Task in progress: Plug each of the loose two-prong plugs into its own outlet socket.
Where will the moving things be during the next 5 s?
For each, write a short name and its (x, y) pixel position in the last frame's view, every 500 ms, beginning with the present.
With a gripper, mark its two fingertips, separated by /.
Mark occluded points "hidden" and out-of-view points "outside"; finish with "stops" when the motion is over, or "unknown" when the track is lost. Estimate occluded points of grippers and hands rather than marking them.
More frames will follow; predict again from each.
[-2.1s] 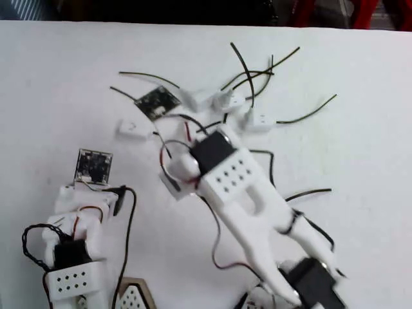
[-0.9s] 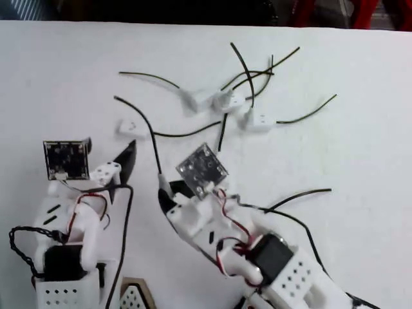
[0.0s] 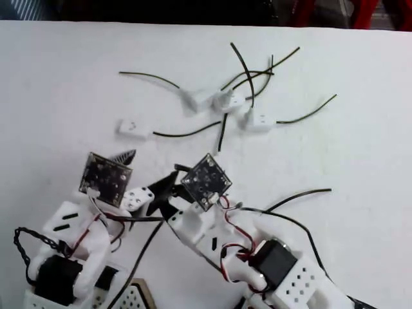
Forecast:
white plug with black wire: (178, 182) (224, 144) (234, 132) stops
white outlet socket with black wire: (135, 129) (135, 129) (135, 129) (135, 129) (135, 129) (135, 127) (135, 127) (135, 127) (140, 131) (143, 134) (149, 151)
left gripper: (136, 150)/(178, 171) (114, 139)/(146, 154) (119, 125)/(138, 150) (126, 114)/(138, 140) (130, 111)/(140, 133) (131, 115)/(136, 146) (131, 115)/(136, 142) (134, 117)/(140, 142) (136, 121)/(138, 144) (138, 124)/(141, 148) (144, 142)/(147, 164)
right gripper: (164, 197)/(176, 187) (213, 141)/(227, 143) (225, 125)/(240, 131) stops

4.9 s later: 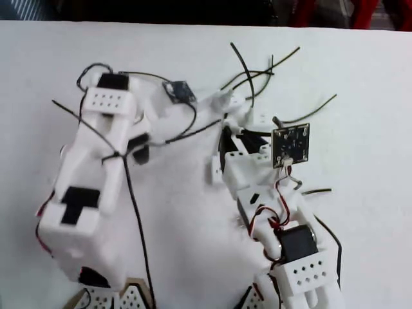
white outlet socket with black wire: (149, 147) (151, 166) (153, 179) (154, 180) (154, 182) (153, 181) (154, 183) (154, 189) (153, 191) (153, 191) (160, 193)
left gripper: (144, 138)/(147, 161) (144, 157)/(148, 178) (145, 169)/(150, 190) (147, 170)/(153, 190) (151, 173)/(157, 195) (150, 172)/(156, 194) (149, 174)/(154, 197) (147, 179)/(153, 207) (150, 178)/(153, 212) (137, 166)/(143, 191) (145, 176)/(150, 203)

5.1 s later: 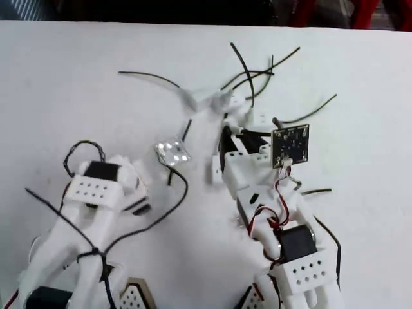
white plug with black wire: (234, 133) (234, 133) (234, 133) (234, 133) (218, 142) (202, 152) (186, 158) (172, 160) (165, 162) (164, 164) (169, 162)
white outlet socket with black wire: (162, 193) (165, 185) (169, 177) (173, 169) (171, 170) (170, 170) (170, 169) (173, 167) (173, 166) (173, 166) (180, 165)
left gripper: (147, 180)/(153, 207) (156, 172)/(162, 198) (165, 165)/(172, 188) (174, 158)/(182, 178) (145, 161)/(157, 176) (116, 164)/(132, 173) (98, 168)/(117, 173) (99, 174)/(117, 179) stops
right gripper: (226, 126)/(240, 133) (226, 126)/(240, 133) (226, 126)/(240, 133) (226, 126)/(240, 133) (211, 140)/(225, 143) (195, 154)/(209, 153) (180, 164)/(193, 160) (166, 168)/(178, 162) (158, 169)/(171, 163) (158, 171)/(170, 164) (165, 169)/(176, 162)

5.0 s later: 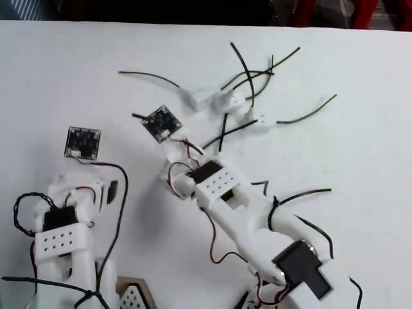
white plug with black wire: (169, 162) (167, 162) (173, 126) (175, 114) (174, 116) stops
white outlet socket with black wire: (180, 165) (178, 164) (185, 127) (188, 115) (187, 118) (186, 122) stops
white plug with black wire: hidden hidden hidden hidden hidden (251, 218) (251, 218) (252, 217) (257, 200) (259, 188) (257, 185)
right gripper: (165, 169)/(176, 162) (164, 169)/(176, 162) (170, 134)/(184, 126) (190, 136)/(206, 129) (220, 164)/(238, 157) (250, 191)/(270, 184) (258, 200)/(280, 194) (262, 203)/(280, 198) (257, 190)/(271, 186) (252, 180)/(266, 177) (251, 181)/(265, 179)

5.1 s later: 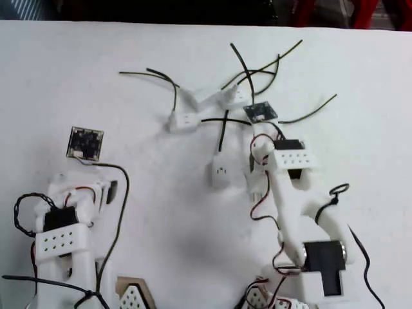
white plug with black wire: (256, 184) (254, 182) (254, 187) (253, 192) (251, 192) (252, 192) (253, 193) (255, 194) (255, 195) (249, 199) (246, 199)
right gripper: (250, 182)/(265, 180) (246, 180)/(262, 178) (246, 190)/(262, 187) (244, 196)/(261, 193) (242, 199)/(259, 195) (242, 204)/(260, 198) (244, 203)/(261, 198) (246, 200)/(263, 196) (246, 200)/(263, 195) (239, 202)/(256, 198) (237, 198)/(254, 193)

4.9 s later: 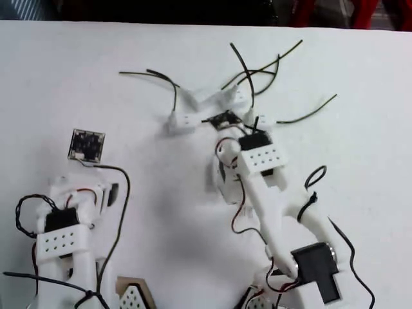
white plug with black wire: (245, 198) (250, 201) (254, 203) (254, 205) (253, 206) (253, 206) (253, 208) (252, 207) (247, 194) (224, 175) (198, 173)
left gripper: (100, 178)/(118, 183) (100, 178)/(118, 183) (100, 178)/(118, 183) (100, 178)/(118, 183) (100, 178)/(118, 183) (100, 178)/(118, 183) (100, 178)/(118, 183) (100, 178)/(118, 183) (100, 178)/(118, 183) (101, 177)/(119, 182) (104, 142)/(136, 147)
right gripper: (236, 196)/(253, 192) (241, 202)/(259, 198) (244, 207)/(261, 202) (244, 209)/(260, 204) (244, 208)/(258, 204) (244, 208)/(258, 204) (244, 211)/(258, 206) (244, 211)/(258, 206) (239, 196)/(253, 192) (217, 181)/(231, 176) (193, 177)/(206, 172)

